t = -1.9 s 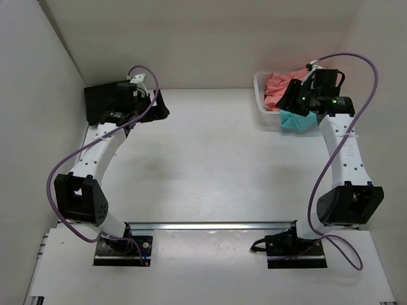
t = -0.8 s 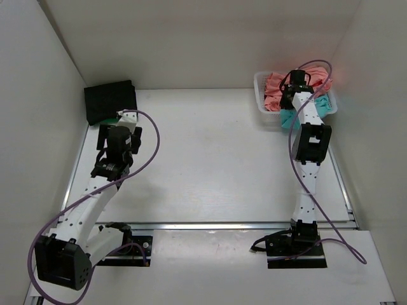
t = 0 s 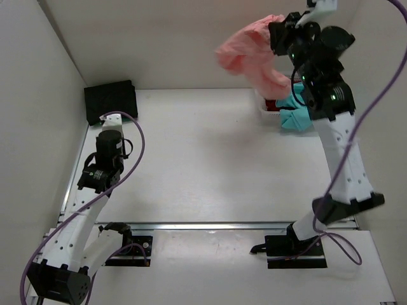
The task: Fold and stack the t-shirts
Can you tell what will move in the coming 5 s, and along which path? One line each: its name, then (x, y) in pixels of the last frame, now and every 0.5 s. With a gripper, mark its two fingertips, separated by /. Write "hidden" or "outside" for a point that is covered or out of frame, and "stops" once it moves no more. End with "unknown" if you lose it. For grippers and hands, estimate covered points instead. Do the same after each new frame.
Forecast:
pink t-shirt: (254, 56) (227, 126) (215, 156) (215, 156) (214, 155) (219, 149) (228, 154) (230, 154) (226, 151) (209, 137) (200, 123)
robot's left gripper: (115, 144)/(115, 144) (129, 144)/(136, 144) (154, 162)/(164, 163) (151, 163)/(164, 162) (166, 153)/(166, 153) (146, 132)/(146, 132) (165, 140)/(170, 140) (164, 159)/(171, 158) (162, 150)/(162, 150) (122, 101)/(122, 101) (89, 75)/(89, 75)
robot's right gripper: (272, 24)/(277, 23) (232, 114)/(242, 114) (246, 143)/(254, 143) (247, 156)/(255, 157) (241, 182)/(249, 182) (254, 156)/(255, 157) (263, 149)/(265, 150) (268, 156)/(269, 156) (272, 140)/(274, 141) (285, 112)/(287, 113) (292, 111)/(294, 111)

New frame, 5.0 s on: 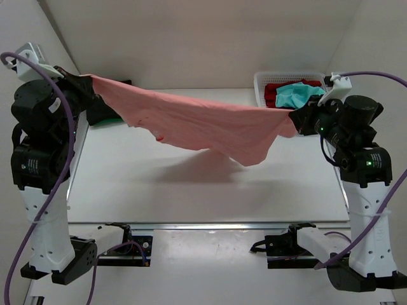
pink t-shirt: (200, 123) (187, 136) (187, 145) (188, 146) (188, 146) (188, 146) (189, 148) (188, 149) (188, 150) (188, 150) (191, 143)
robot's left gripper: (88, 76)/(88, 76) (100, 33)/(100, 33) (146, 95)/(154, 92) (150, 148)/(159, 145) (160, 189)/(170, 185) (170, 188)/(170, 188) (153, 188)/(153, 188) (150, 187)/(150, 187) (150, 190)/(150, 190) (151, 192)/(151, 192) (148, 168)/(148, 168)
robot's right gripper: (291, 112)/(293, 112) (269, 112)/(270, 112) (252, 120)/(258, 121) (221, 159)/(228, 156) (208, 179)/(217, 174) (208, 180)/(209, 180) (252, 91)/(258, 93) (218, 144)/(228, 141) (202, 176)/(211, 171) (205, 176)/(207, 174) (235, 131)/(236, 131)

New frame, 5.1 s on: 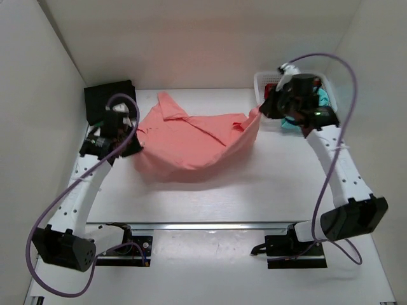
pink t-shirt: (192, 141) (187, 133) (181, 123) (169, 83) (174, 107) (190, 146) (191, 145) (191, 149) (191, 153) (190, 148) (189, 147)
robot's left gripper: (140, 148)/(140, 148) (74, 51)/(74, 51) (74, 44)/(74, 44) (111, 48)/(111, 48) (105, 86)/(105, 86) (141, 179)/(141, 179) (139, 176)/(139, 176) (136, 192)/(136, 192) (134, 174)/(134, 174) (132, 155)/(132, 155) (129, 154)/(133, 150)
robot's right gripper: (260, 109)/(262, 109) (325, 60)/(328, 60) (300, 51)/(302, 51) (264, 51)/(265, 51) (266, 91)/(268, 92) (262, 165)/(263, 165) (265, 161)/(266, 162) (269, 189)/(271, 190) (270, 180)/(271, 181) (267, 161)/(268, 162) (258, 150)/(266, 154)

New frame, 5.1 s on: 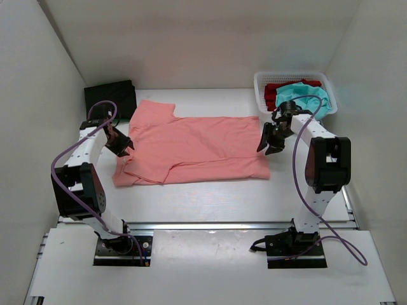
pink t-shirt: (189, 147) (189, 147) (189, 147) (189, 147) (190, 148) (191, 154) (191, 154) (192, 158) (193, 161) (194, 168) (194, 168)
robot's left gripper: (129, 153)/(132, 149) (143, 173)/(144, 173) (140, 179)/(141, 179) (135, 180)/(135, 179) (131, 182)/(132, 182) (132, 190)/(132, 190) (128, 166)/(129, 166) (136, 176)/(136, 176) (140, 190)/(140, 190) (137, 185)/(139, 184) (136, 115)/(142, 113)
robot's right gripper: (258, 151)/(265, 154) (256, 172)/(258, 172) (261, 176)/(262, 176) (261, 174)/(263, 174) (265, 176)/(266, 176) (281, 190)/(283, 190) (264, 170)/(265, 170) (255, 171)/(257, 171) (258, 186)/(259, 186) (266, 195)/(267, 196) (267, 137)/(273, 139)

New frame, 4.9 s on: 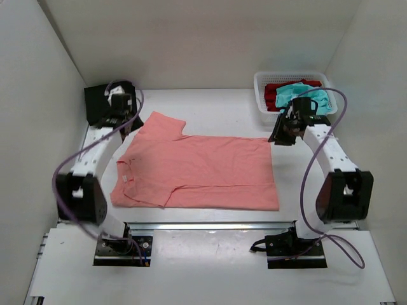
pink t-shirt: (194, 168) (194, 168) (194, 168) (194, 168) (194, 168) (193, 168) (193, 170) (194, 177) (194, 181) (194, 182) (198, 178)
robot's left gripper: (134, 126)/(139, 123) (137, 112)/(144, 110) (144, 121)/(153, 118) (147, 126)/(147, 126) (148, 126)/(148, 126) (144, 121)/(144, 121) (139, 130)/(139, 130) (130, 148)/(130, 148) (126, 170)/(126, 170) (117, 172)/(123, 169) (150, 175)/(153, 174)
robot's right gripper: (269, 141)/(275, 143) (264, 134)/(269, 136) (263, 128)/(268, 130) (264, 132)/(273, 136) (264, 136)/(273, 140) (266, 134)/(267, 135) (269, 139)/(270, 139) (271, 160)/(273, 160) (273, 171)/(275, 172) (274, 170)/(284, 174) (254, 162)/(255, 162)

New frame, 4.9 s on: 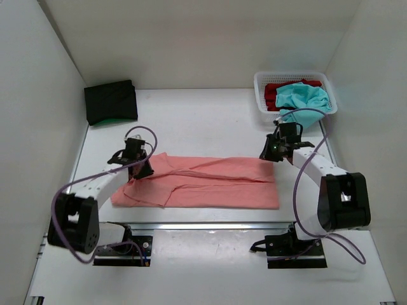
pink t-shirt: (194, 182) (209, 167) (206, 162) (198, 154) (197, 154) (197, 154) (197, 154) (197, 153) (197, 135) (198, 132) (198, 132)
robot's left gripper: (147, 174)/(150, 172) (172, 140)/(173, 139) (192, 118)/(193, 117) (199, 110)/(200, 110) (179, 120)/(183, 119) (162, 212)/(169, 210) (168, 211)/(175, 209) (177, 195)/(177, 195) (170, 155)/(170, 155) (171, 138)/(176, 135) (170, 164)/(176, 160)
robot's right gripper: (260, 157)/(262, 157) (252, 172)/(253, 172) (222, 194)/(223, 194) (202, 188)/(204, 188) (222, 163)/(228, 162) (221, 204)/(231, 203) (217, 210)/(223, 209) (218, 198)/(220, 198) (219, 153)/(221, 153) (223, 129)/(231, 132) (222, 162)/(231, 164)

